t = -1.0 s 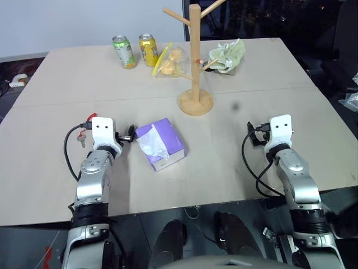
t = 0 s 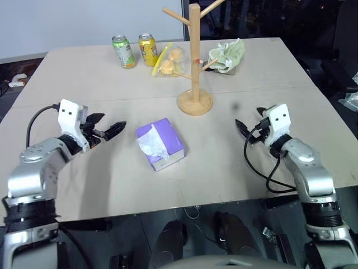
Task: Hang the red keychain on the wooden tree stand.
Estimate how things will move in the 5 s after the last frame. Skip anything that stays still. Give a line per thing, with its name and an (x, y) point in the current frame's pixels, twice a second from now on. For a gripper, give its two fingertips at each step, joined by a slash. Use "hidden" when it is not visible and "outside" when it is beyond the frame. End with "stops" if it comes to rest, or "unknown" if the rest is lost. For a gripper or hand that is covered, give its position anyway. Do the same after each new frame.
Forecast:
purple tissue pack: (161, 144) (162, 144) (163, 144) (164, 145) (141, 101) (30, 90) (39, 114) (35, 116) (26, 119) (30, 118) (33, 117)
left gripper: (105, 114)/(126, 122) (122, 123)/(136, 130) (136, 135)/(144, 138) (150, 146)/(152, 147) (126, 105)/(128, 106) (16, 99)/(20, 100) (20, 107)/(26, 108) (13, 77)/(29, 78) (65, 118)/(97, 120) (78, 117)/(100, 118) (79, 126)/(101, 128)
right gripper: (235, 119)/(256, 108) (222, 123)/(239, 105) (215, 130)/(229, 107) (208, 137)/(219, 108) (201, 132)/(213, 101) (174, 110)/(186, 69) (176, 108)/(189, 69) (183, 110)/(196, 75) (182, 113)/(195, 78) (183, 113)/(196, 80) (186, 112)/(200, 78)

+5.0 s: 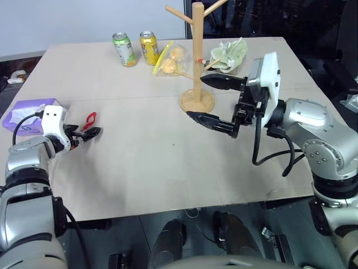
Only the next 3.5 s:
red keychain with key: (87, 127) (88, 127) (149, 104) (173, 88) (192, 77) (199, 73) stops
left gripper: (79, 126)/(101, 128) (91, 126)/(93, 128) (149, 106)/(152, 108) (171, 90)/(174, 93) (188, 79)/(191, 82) (195, 74)/(198, 78) (193, 72)/(198, 79) (192, 70)/(198, 79)
right gripper: (186, 112)/(200, 78) (186, 110)/(200, 77) (195, 110)/(214, 86) (209, 100)/(233, 82) (212, 94)/(238, 76) (214, 92)/(241, 73) (215, 92)/(243, 74) (216, 92)/(244, 74)

